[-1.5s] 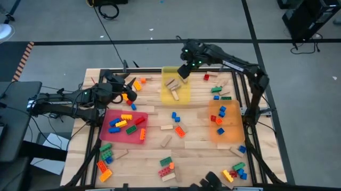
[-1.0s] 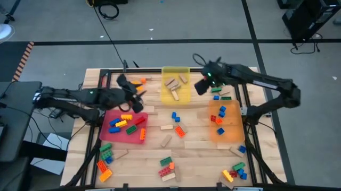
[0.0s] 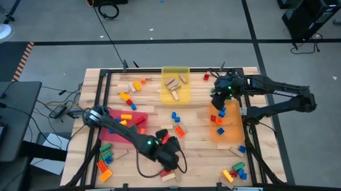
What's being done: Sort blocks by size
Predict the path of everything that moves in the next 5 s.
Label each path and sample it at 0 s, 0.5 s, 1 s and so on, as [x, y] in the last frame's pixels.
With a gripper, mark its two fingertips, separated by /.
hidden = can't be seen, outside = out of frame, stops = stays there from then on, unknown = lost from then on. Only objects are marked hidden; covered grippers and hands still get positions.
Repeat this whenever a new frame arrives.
long green brick: hidden hidden [166, 161] hidden hidden hidden hidden hidden hidden hidden [127, 124]
wooden block: [177, 174] [177, 174] [177, 174] [177, 174] [180, 175] [185, 177] stops
robot's left gripper: [174, 144]/[176, 151] [170, 150]/[173, 156] [170, 149]/[174, 156] [168, 155]/[170, 164] [168, 156]/[170, 165] [165, 156]/[168, 165] [165, 156]/[167, 162] [168, 150]/[170, 156] [157, 129]/[159, 134] [135, 123]/[137, 127] [126, 124]/[131, 130]

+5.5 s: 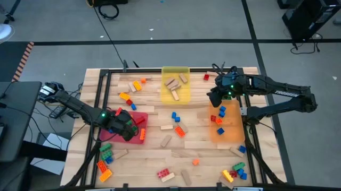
robot's left gripper: [127, 124]/[132, 131] [140, 117]/[143, 126] [148, 100]/[150, 108] [145, 88]/[149, 95] [144, 83]/[148, 90] [141, 76]/[147, 83] [141, 75]/[145, 83] [138, 72]/[143, 80] stops
robot's right gripper: [207, 95]/[210, 91] [204, 92]/[207, 89] [201, 84]/[205, 80] [194, 72]/[201, 67] [209, 68]/[218, 68] [216, 78]/[225, 79] [219, 81]/[226, 84] [220, 81]/[226, 84] [222, 84]/[227, 86] [223, 86]/[225, 87] [221, 85]/[223, 86]

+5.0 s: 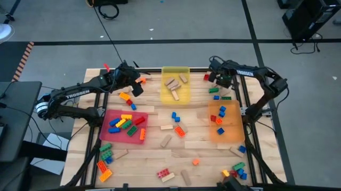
wooden block: [222, 85] hidden hidden hidden [179, 92] stops
robot's right gripper: [221, 86]/[223, 87] [211, 76]/[213, 77] [184, 58]/[186, 58] [173, 82]/[175, 81] [176, 93]/[179, 92] [174, 93]/[179, 90] [170, 86]/[175, 84] [185, 85]/[190, 83] [194, 100]/[198, 99] [194, 105]/[197, 104] [195, 103]/[197, 100]

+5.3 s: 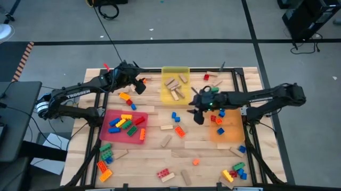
small blue brick: [177, 119] [177, 119] [177, 119] hidden hidden hidden hidden [225, 128] stops
robot's left gripper: [139, 71]/[145, 78] [139, 71]/[145, 78] [139, 71]/[145, 78] [139, 71]/[145, 78] [139, 71]/[145, 78] [139, 70]/[146, 77] [139, 70]/[146, 77] [139, 70]/[146, 77] [139, 71]/[146, 76] [128, 79]/[136, 79] [126, 86]/[133, 90]
robot's right gripper: [187, 112]/[188, 105] [178, 123]/[180, 115] [176, 123]/[178, 116] [176, 120]/[178, 117] [187, 109]/[189, 107] [220, 116]/[223, 115] [223, 126]/[228, 125] [219, 125]/[224, 123] [214, 117]/[219, 115] [212, 113]/[216, 110] [206, 108]/[210, 106]

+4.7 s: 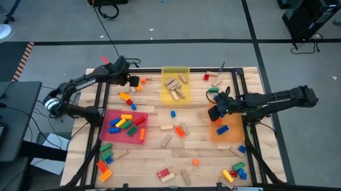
wooden block: [123, 90] [123, 90] [123, 90] [123, 91] hidden hidden [168, 86] [169, 94] stops
robot's left gripper: [127, 82]/[135, 83] [125, 87]/[130, 93] [122, 89]/[126, 95] [123, 92]/[125, 94] [123, 79]/[126, 82] [151, 63]/[154, 65] [170, 79]/[172, 82] [171, 84]/[173, 89] [168, 79]/[171, 85] [161, 73]/[164, 78] [137, 82]/[143, 85]
robot's right gripper: [209, 110]/[213, 108] [205, 108]/[209, 106] [204, 107]/[207, 106] stops

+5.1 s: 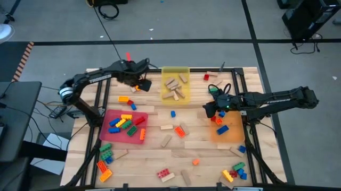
small blue brick: [133, 107] [133, 107] [133, 107] [133, 107] [135, 107] [140, 103] [148, 97] [170, 85] [175, 87] [180, 91] [184, 94]
robot's left gripper: [135, 84]/[141, 86] [129, 100]/[136, 101] [130, 107]/[137, 107] [131, 108]/[138, 108] [135, 107]/[139, 107] [137, 107]/[140, 107] [147, 96]/[150, 96] [170, 85]/[172, 85] [175, 88]/[177, 88] [178, 91]/[179, 91] [187, 95]/[188, 95]
robot's right gripper: [203, 107]/[206, 104] [203, 108]/[206, 105] [203, 108]/[206, 105] [203, 108]/[206, 105] [203, 108]/[206, 105] [203, 108]/[206, 105] [201, 106]/[204, 103] [189, 101]/[191, 94] [179, 98]/[183, 86] [176, 98]/[180, 86] [176, 97]/[179, 88]

